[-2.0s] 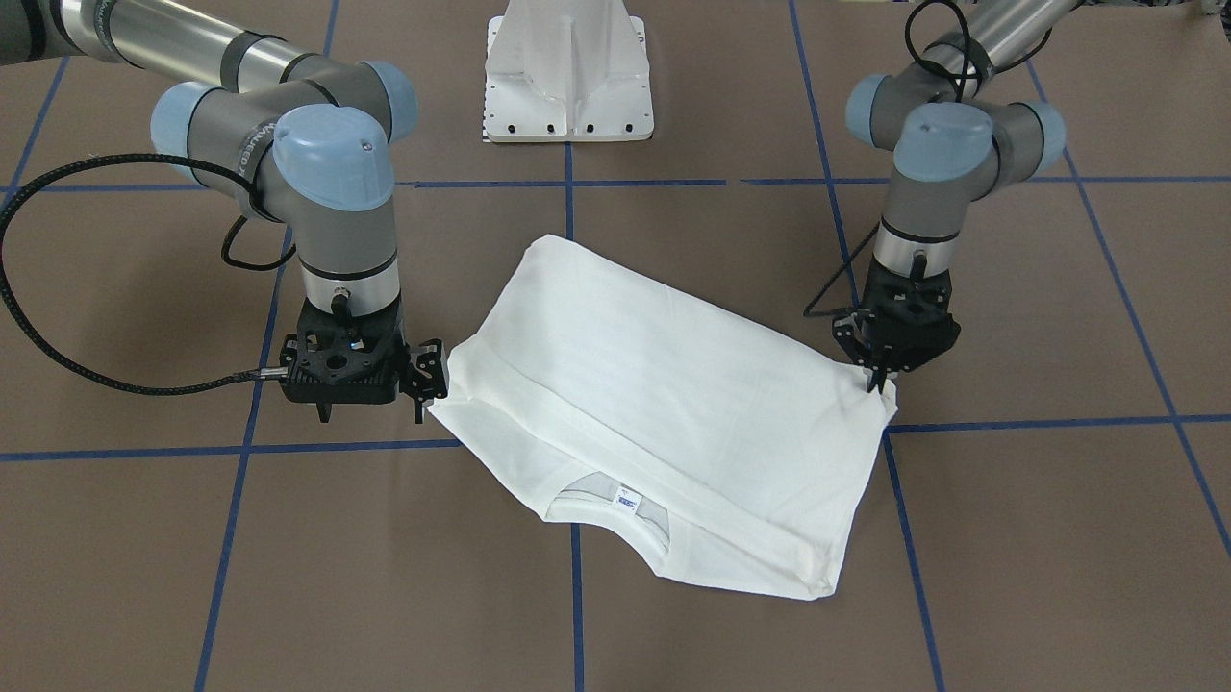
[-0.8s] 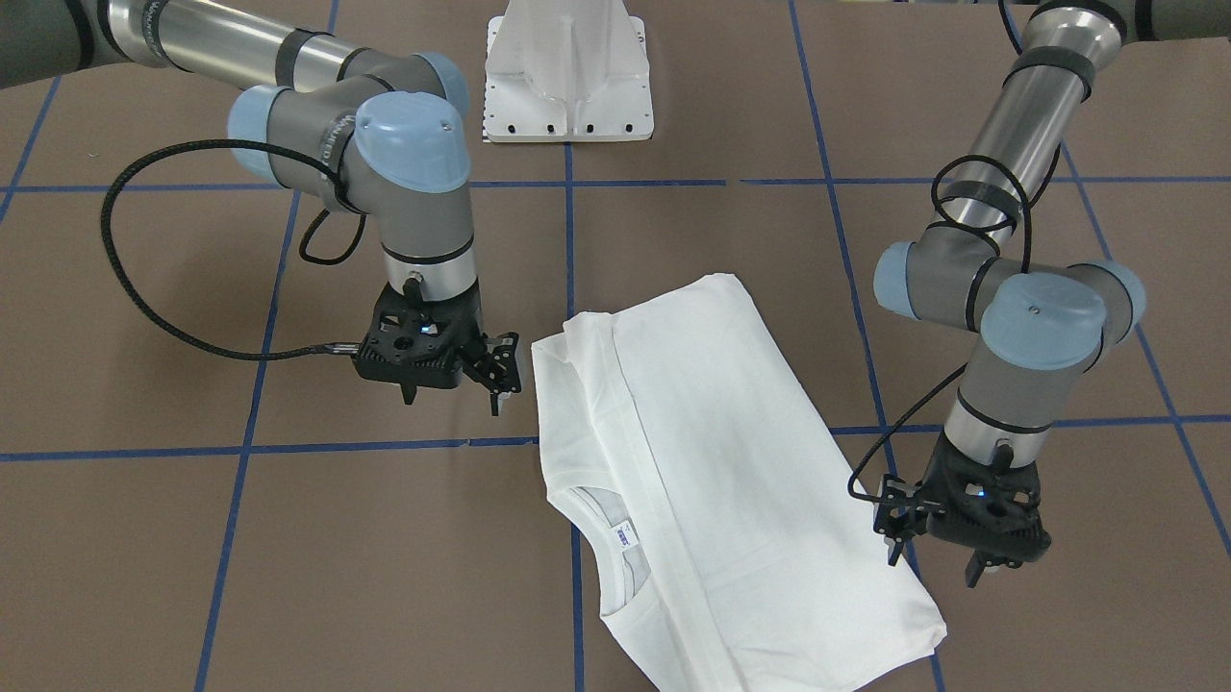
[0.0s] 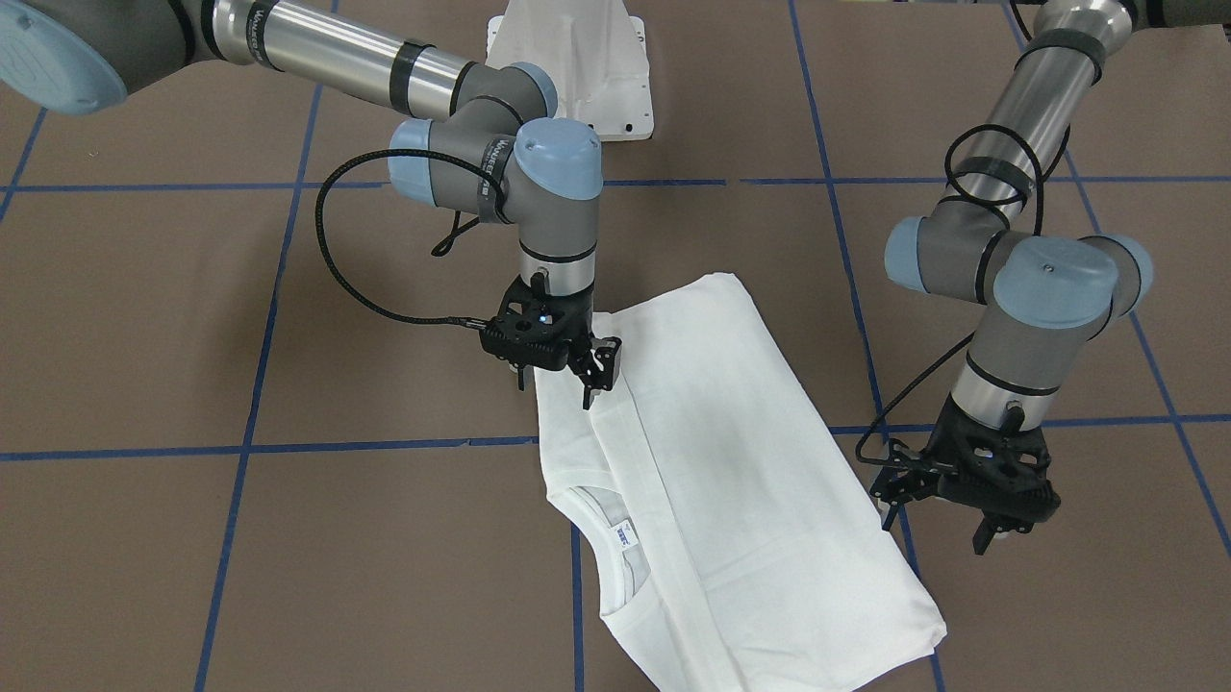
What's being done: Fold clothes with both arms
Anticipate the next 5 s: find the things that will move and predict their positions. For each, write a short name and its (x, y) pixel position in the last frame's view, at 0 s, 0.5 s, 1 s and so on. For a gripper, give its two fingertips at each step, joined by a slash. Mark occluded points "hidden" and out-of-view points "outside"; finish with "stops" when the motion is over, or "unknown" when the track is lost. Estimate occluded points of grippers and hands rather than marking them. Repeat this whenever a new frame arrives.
white T-shirt: (717, 498) (717, 498) (717, 498) (717, 497) (717, 496) (692, 478) (652, 451) (612, 423) (598, 413) stops
robot's left gripper: (974, 549)/(888, 525) (975, 546)/(889, 523) (975, 545)/(889, 523) (976, 545)/(890, 523) (977, 544)/(892, 521) (978, 542)/(892, 519) (977, 541)/(892, 518) (975, 540)/(890, 517) (970, 537)/(885, 513) (964, 533)/(880, 508) (970, 515)/(887, 491)
robot's right gripper: (585, 407)/(527, 390) (575, 407)/(528, 394) (570, 402)/(529, 392) (562, 401)/(534, 394) (553, 395)/(551, 395) (514, 361)/(512, 360) (483, 283)/(480, 282) (501, 251)/(483, 248) (518, 288)/(451, 281) (555, 358)/(484, 344) (572, 300)/(506, 296)

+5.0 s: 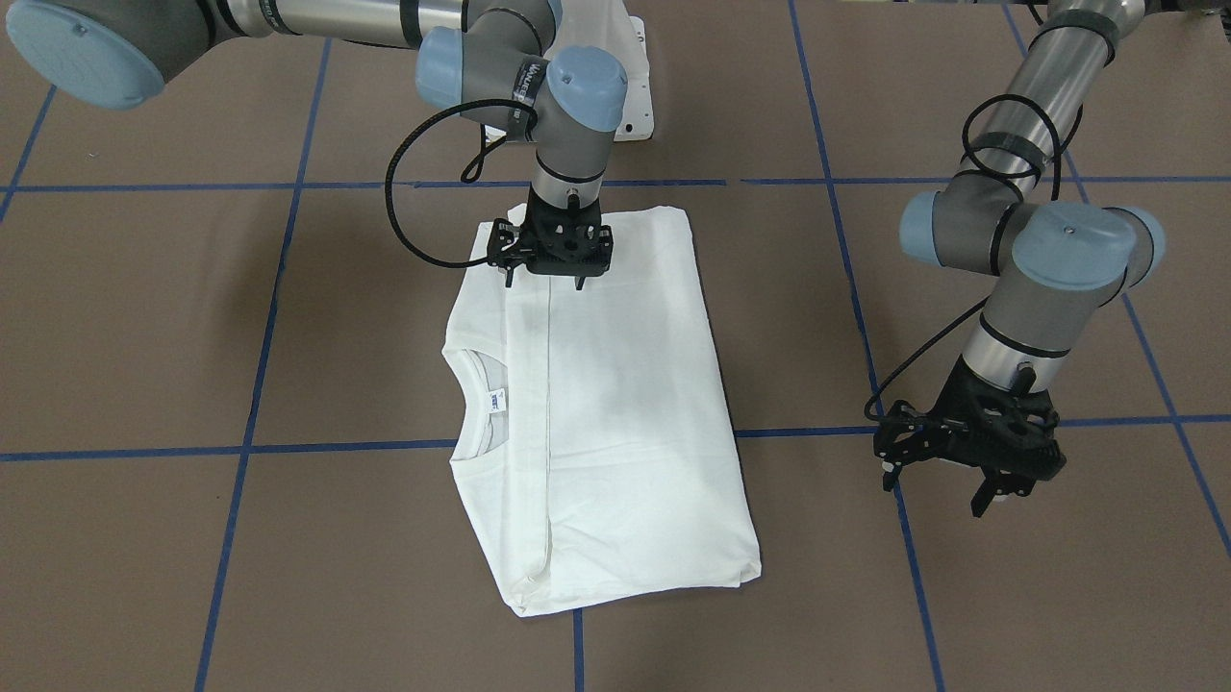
robot's left gripper: (970, 514)/(888, 489) (974, 508)/(892, 484) (974, 508)/(892, 484) (972, 507)/(890, 483) (962, 503)/(881, 481) (954, 499)/(873, 475) (880, 434)/(807, 410) (778, 290)/(714, 269) (707, 219)/(648, 210) (681, 224)/(624, 218) (667, 231)/(634, 228)
robot's right gripper: (573, 295)/(507, 291) (566, 256)/(510, 261) (538, 238)/(489, 246) (497, 248)/(466, 253) (431, 247)/(394, 254) (446, 255)/(389, 264) (479, 247)/(408, 258) (446, 232)/(378, 246) (424, 231)/(358, 244) stops

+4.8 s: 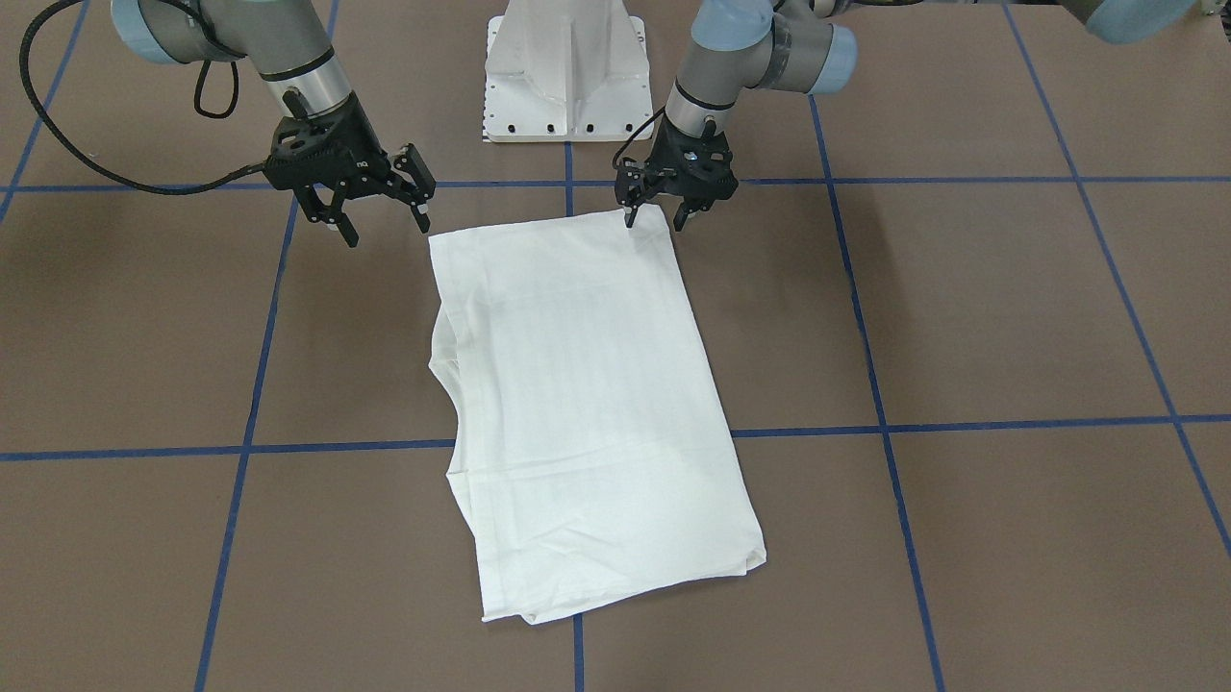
white T-shirt: (587, 415) (587, 415) (587, 415) (587, 415) (587, 415) (587, 415) (587, 415) (587, 415) (587, 415) (585, 398) (583, 378)
robot's left gripper: (678, 227)/(625, 222) (666, 231)/(635, 228) (651, 230)/(646, 229) (649, 229)/(648, 229) (648, 228)/(647, 228) (648, 229)/(647, 228) (647, 228)/(646, 228) (647, 228)/(646, 228) (647, 227)/(646, 227) (645, 226)/(645, 226) (644, 202)/(643, 202)
robot's right gripper: (424, 232)/(358, 245) (425, 232)/(359, 245) (423, 238)/(358, 247) (441, 241)/(385, 233) (483, 245)/(441, 224) (486, 252)/(447, 227) (494, 255)/(459, 230) (503, 257)/(472, 235) (509, 255)/(484, 238) (492, 240)/(490, 238) (491, 233)/(489, 232)

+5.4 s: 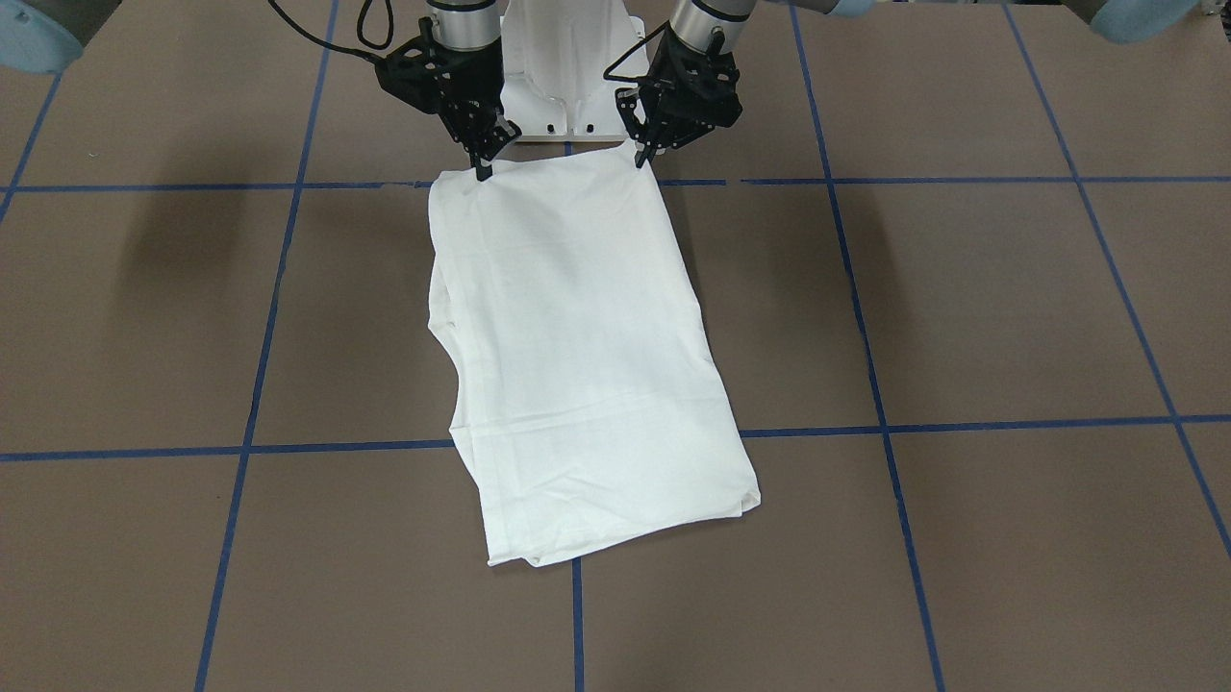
white T-shirt: (581, 359) (587, 372) (594, 385) (600, 398) (607, 436) (612, 463) stops
robot's left gripper: (640, 154)/(639, 153) (657, 152)/(656, 152) (689, 241)/(688, 241) (721, 353)/(720, 353) (727, 454)/(725, 454) (734, 508)/(733, 508) (793, 486)/(733, 477) (755, 455)/(684, 446) (758, 510)/(683, 508) (836, 616)/(752, 623) (903, 616)/(811, 608)
robot's right gripper: (481, 166)/(480, 165) (483, 149)/(481, 148) (500, 217)/(498, 216) (530, 330)/(527, 329) (549, 413)/(547, 412) (537, 456)/(531, 453) (549, 470)/(497, 446) (550, 462)/(477, 432) (549, 461)/(476, 431) (540, 460)/(469, 431) (560, 461)/(496, 429)

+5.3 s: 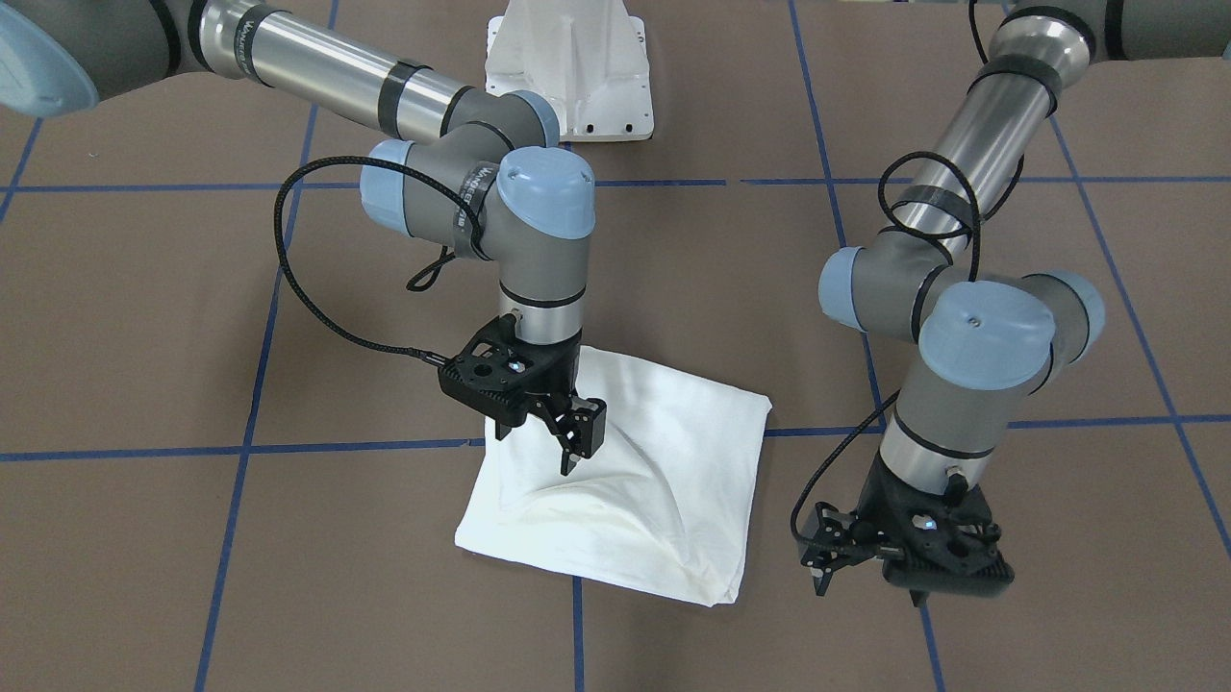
robot's left gripper: (921, 581)/(831, 565) (924, 571)/(835, 554) (929, 559)/(841, 542) (929, 557)/(841, 540) (930, 545)/(843, 528) (942, 485)/(857, 465) (1096, 414)/(1000, 386) outside/(1179, 319) outside/(1218, 288) outside/(1209, 246) outside/(1188, 191)
robot's right gripper: (570, 492)/(517, 455) (560, 523)/(517, 484) (544, 512)/(536, 506) (513, 524)/(512, 523) (505, 541)/(492, 533) (517, 543)/(450, 514) (356, 490)/(259, 478) (30, 404)/outside outside outside outside

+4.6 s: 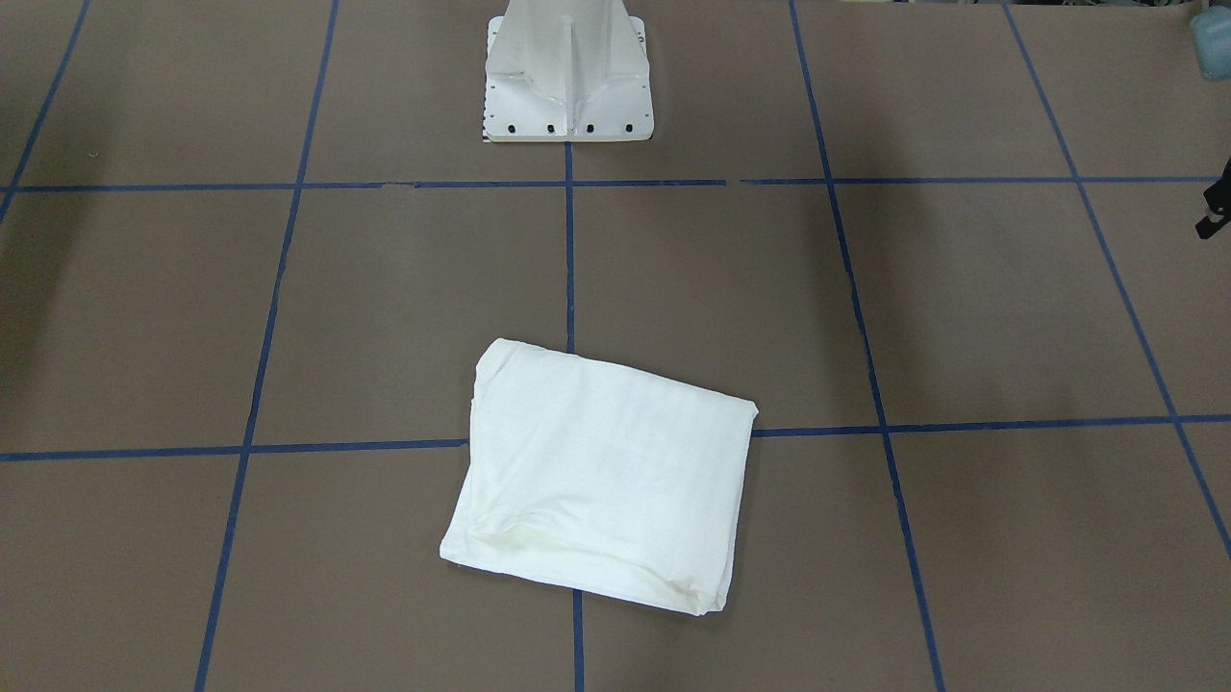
robot's left gripper: outside/(1200, 224) outside/(1189, 190) outside/(1224, 195) outside stops

